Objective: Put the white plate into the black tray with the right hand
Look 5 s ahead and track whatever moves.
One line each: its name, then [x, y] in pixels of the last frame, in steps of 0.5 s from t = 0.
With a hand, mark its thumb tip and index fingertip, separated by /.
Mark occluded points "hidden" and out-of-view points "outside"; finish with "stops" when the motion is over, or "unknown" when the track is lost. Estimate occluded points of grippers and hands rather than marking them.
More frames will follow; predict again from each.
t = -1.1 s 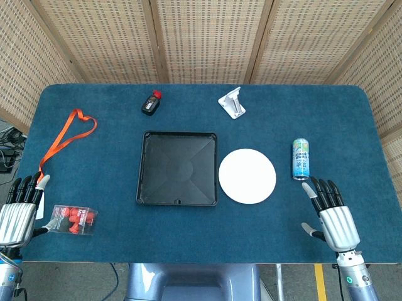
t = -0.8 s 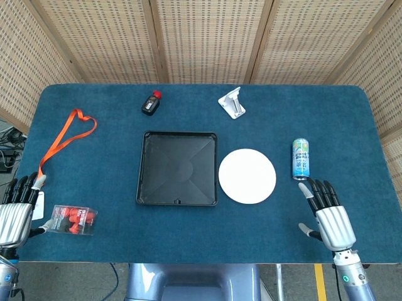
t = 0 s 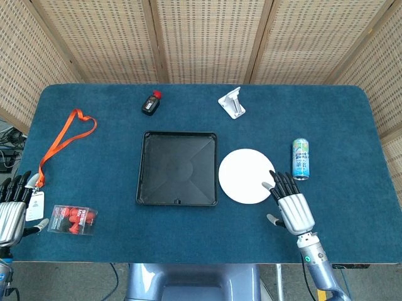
white round plate: [247, 176] [247, 176] [247, 176] [247, 176] [246, 175] [247, 173] [247, 172] [248, 170] [250, 164] [245, 155] [220, 154]
left robot hand: [48, 220]/[38, 174] [48, 220]/[39, 174] [49, 220]/[41, 174] [50, 219]/[43, 174] [51, 220]/[44, 175] stops
right robot hand: [268, 215]/[263, 183] [259, 210]/[259, 184] [256, 208]/[255, 184] [252, 204]/[253, 183] [251, 201]/[252, 181] [251, 199]/[252, 180] [252, 197]/[253, 179] [252, 195]/[253, 180] [253, 191]/[256, 177] [249, 185]/[251, 172] [228, 185]/[228, 172]

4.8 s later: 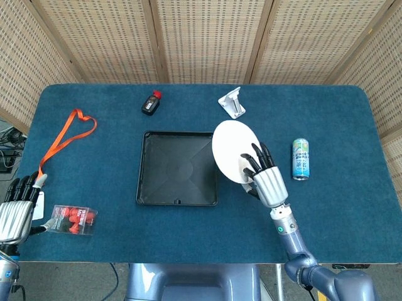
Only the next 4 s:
white round plate: [237, 152] [201, 157] [183, 164] [179, 165] [184, 169] stops
right robot hand: [242, 183]/[244, 170] [211, 186]/[209, 174] [193, 191]/[189, 179] [187, 191]/[183, 178] [190, 193]/[183, 173] [194, 191]/[182, 160] [196, 193]/[183, 157] [198, 193]/[184, 157] [205, 196]/[194, 160]

